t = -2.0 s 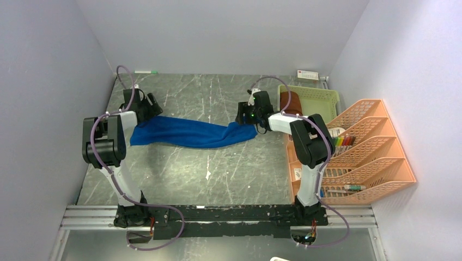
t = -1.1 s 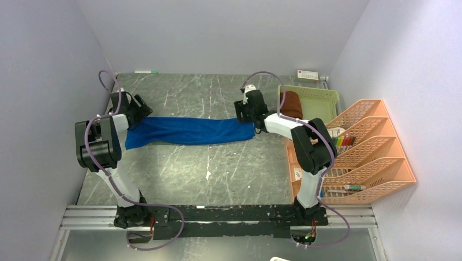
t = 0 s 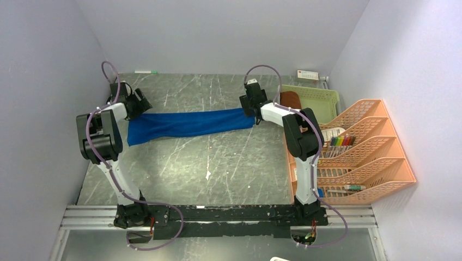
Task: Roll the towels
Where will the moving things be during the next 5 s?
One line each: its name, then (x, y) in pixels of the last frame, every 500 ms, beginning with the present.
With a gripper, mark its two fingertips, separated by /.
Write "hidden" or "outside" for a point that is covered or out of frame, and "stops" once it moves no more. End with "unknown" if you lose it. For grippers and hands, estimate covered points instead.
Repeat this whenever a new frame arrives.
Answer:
blue towel: (187, 125) (187, 125) (187, 125) (187, 126) (187, 127) (187, 127) (187, 127) (187, 127) (187, 123) (215, 118) (211, 120)
robot's left gripper: (139, 115)/(151, 107) (139, 113)/(151, 106) (135, 103)/(149, 95) (137, 103)/(151, 96) (137, 108)/(150, 101) (137, 106)/(151, 98) (137, 105)/(151, 98) (137, 104)/(150, 97) (133, 104)/(147, 96) (129, 107)/(142, 98) (128, 107)/(141, 99)
robot's right gripper: (250, 111)/(263, 107) (251, 113)/(265, 109) (236, 122)/(248, 116) (236, 132)/(248, 125) (247, 141)/(261, 137) (244, 122)/(256, 122) (244, 124)/(253, 125) (243, 127)/(244, 127) (246, 110)/(246, 110) (273, 101)/(274, 101) (243, 89)/(244, 88)

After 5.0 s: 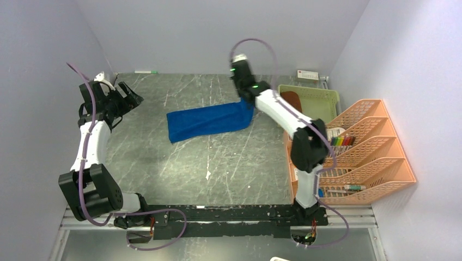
blue towel: (211, 120) (203, 121) (199, 121) (194, 122) (193, 122) (193, 123) (194, 123) (199, 124) (201, 126) (195, 130) (192, 133)
robot's left gripper: (128, 108)/(142, 99) (113, 111)/(127, 101) (117, 114)/(129, 104) (117, 114)/(129, 104) (118, 116)/(129, 106) (132, 124)/(143, 115) (150, 131)/(161, 122) (172, 130)/(182, 121) (177, 111)/(189, 105) (182, 105)/(195, 101) (165, 96)/(179, 92)
robot's right gripper: (245, 88)/(246, 88) (191, 120)/(192, 120) (179, 123)/(179, 123) (163, 124)/(171, 117) (172, 125)/(188, 113) (223, 107)/(237, 106) (220, 115)/(229, 116) (220, 119)/(221, 119) (223, 136)/(224, 137) (208, 151)/(208, 152) (200, 153)/(214, 166)

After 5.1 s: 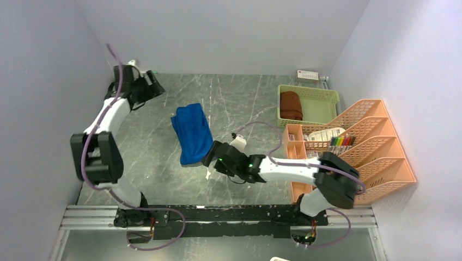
robot's left gripper: (152, 97)/(166, 91) (153, 113)/(166, 105) (156, 116)/(167, 108) (157, 115)/(167, 108) (158, 122)/(167, 116) (160, 133)/(172, 131) (177, 134)/(189, 139) (188, 140)/(195, 144) (191, 145)/(191, 145) (185, 141)/(185, 141) (186, 141)/(186, 141)
robot's right gripper: (202, 160)/(219, 167) (223, 178)/(225, 156) (205, 165)/(202, 146) (197, 156)/(196, 150) (196, 149)/(196, 148) (197, 148)/(197, 148) (197, 145)/(197, 145) (196, 143)/(196, 143) (201, 143)/(202, 139) (203, 132)/(205, 122) (191, 143)/(189, 133)

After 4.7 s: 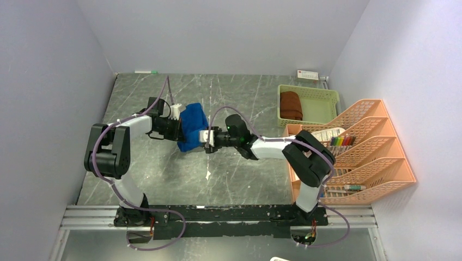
robot's left gripper: (185, 141)/(185, 141) (186, 141)/(186, 141) (185, 141)/(185, 141) (166, 122)/(180, 124) (176, 122)/(190, 131) (184, 129)/(194, 137) (190, 130)/(193, 133) (195, 129)/(197, 129) (193, 134)/(195, 135) stops
robot's right gripper: (199, 145)/(199, 134) (193, 152)/(187, 136) (193, 145)/(190, 134) (195, 132)/(195, 131) (195, 132)/(195, 131) (198, 139)/(198, 138) (199, 139)/(199, 139) (206, 141)/(209, 130) (219, 123)/(229, 105) (205, 140)/(205, 120) (201, 144)/(196, 126)

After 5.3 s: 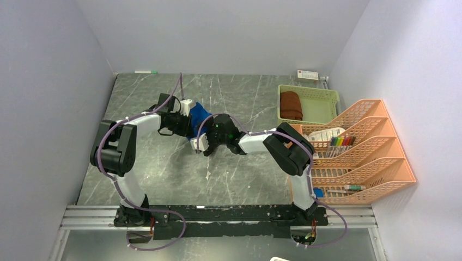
blue towel: (200, 124) (198, 124) (196, 133) (199, 152) (202, 157) (197, 157) (198, 159) (201, 158) (205, 157) stops
robot's left gripper: (192, 135)/(194, 135) (190, 135)/(192, 135) (168, 119)/(177, 121) (171, 138)/(184, 138) (175, 158)/(184, 150) (178, 170)/(185, 157) (185, 171)/(194, 156) (185, 165)/(192, 153) (189, 159)/(196, 149) (193, 154)/(201, 143) (194, 153)/(202, 143)
robot's right gripper: (203, 140)/(198, 123) (203, 133)/(202, 129) (202, 143)/(202, 141) (202, 167)/(202, 166) (204, 163)/(206, 163) (195, 166)/(196, 166) (194, 165)/(195, 166) (186, 164)/(197, 165) (211, 154)/(226, 141) (200, 174)/(208, 152) (192, 169)/(208, 154)

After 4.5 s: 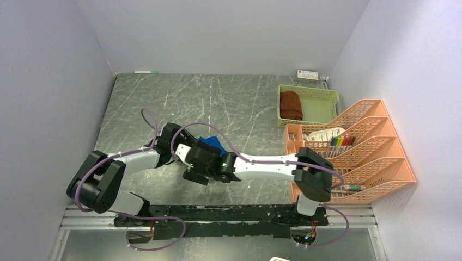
blue towel: (207, 155) (207, 155) (206, 155) (209, 154) (207, 157) (205, 157) (210, 156) (216, 153) (219, 151) stops
robot's left gripper: (193, 154)/(202, 143) (194, 153)/(202, 143) (194, 153)/(203, 143) (190, 154)/(201, 143) (178, 141)/(189, 130) (185, 147)/(197, 138) (192, 159)/(204, 150) (198, 156)/(208, 148) (205, 149)/(214, 143) stops
robot's right gripper: (199, 174)/(208, 153) (192, 169)/(208, 154) (199, 163)/(204, 160) (210, 159)/(211, 159) (208, 163)/(209, 163) (206, 163)/(206, 163) (208, 162)/(209, 163) (206, 157)/(211, 160) (217, 144)/(235, 133) (212, 165)/(227, 149) (210, 163)/(225, 151)

